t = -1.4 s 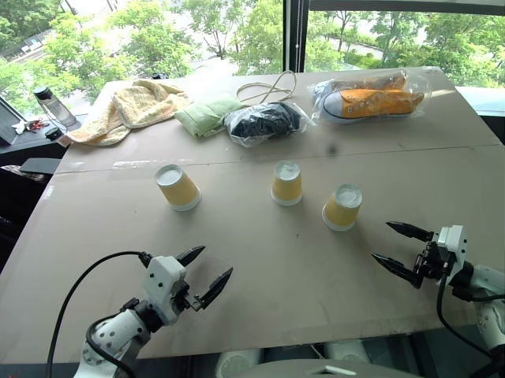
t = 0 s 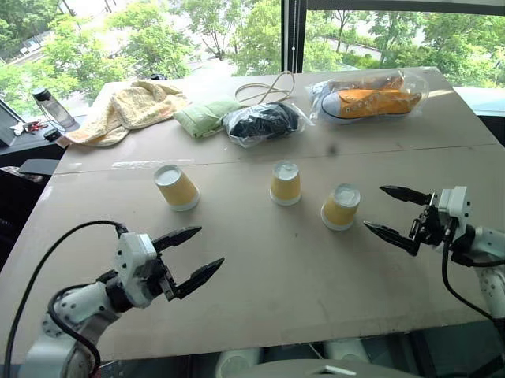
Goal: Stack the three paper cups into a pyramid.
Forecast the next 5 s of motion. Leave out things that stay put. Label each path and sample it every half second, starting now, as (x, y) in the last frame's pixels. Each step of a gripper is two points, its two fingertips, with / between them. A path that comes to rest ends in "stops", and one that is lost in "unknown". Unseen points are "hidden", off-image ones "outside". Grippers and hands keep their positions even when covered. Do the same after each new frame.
yellow paper cup: (177, 188) (173, 187) (167, 189) stops
yellow paper cup: (286, 183) (284, 182) (280, 181) (279, 180) (264, 188) (261, 203) stops
yellow paper cup: (340, 207) (340, 207) (336, 205) (335, 205) (335, 205) (335, 205) (335, 205) (333, 203) (319, 197) (301, 202) (297, 202)
left gripper: (202, 228)/(224, 258) (190, 189)/(207, 227) (182, 181)/(197, 219) (174, 175)/(191, 212) (172, 177)/(189, 215) (173, 181)/(190, 218) (214, 180)/(223, 223) (232, 181)/(236, 225) (226, 182)/(231, 224) (207, 189)/(216, 228) (200, 194)/(212, 233)
right gripper: (380, 187)/(363, 222) (314, 151)/(295, 184) (287, 150)/(267, 180) (279, 161)/(265, 181) (266, 165)/(253, 189) (260, 184)/(245, 212) (325, 157)/(308, 190) (350, 178)/(327, 205) (331, 175)/(313, 196) (306, 180)/(293, 200) (302, 175)/(286, 202)

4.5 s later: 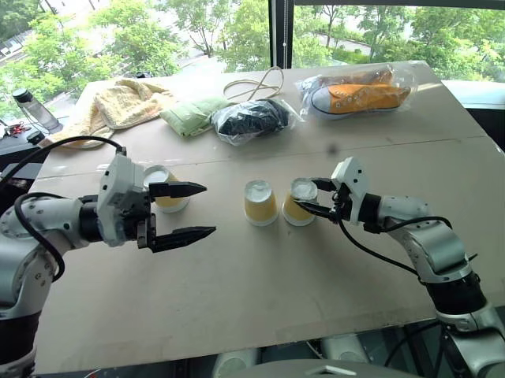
yellow paper cup: (166, 189) (166, 189) (168, 188) (172, 185) (174, 183) (191, 181) (233, 178) (276, 175) (282, 174) stops
left gripper: (207, 189)/(216, 228) (200, 194)/(212, 233) (155, 186)/(184, 209) (131, 177)/(170, 185) (145, 167)/(181, 174) (175, 159)/(207, 169) (225, 152)/(250, 169) (274, 145)/(293, 169) (283, 143)/(300, 169) (282, 139)/(301, 169) (279, 117)/(301, 156)
right gripper: (306, 180)/(293, 200) (302, 175)/(286, 202) (318, 168)/(305, 201) (333, 160)/(326, 199) (336, 159)/(330, 198) (342, 160)/(334, 199) (353, 162)/(343, 202) (363, 163)/(352, 204) (368, 165)/(355, 205) stops

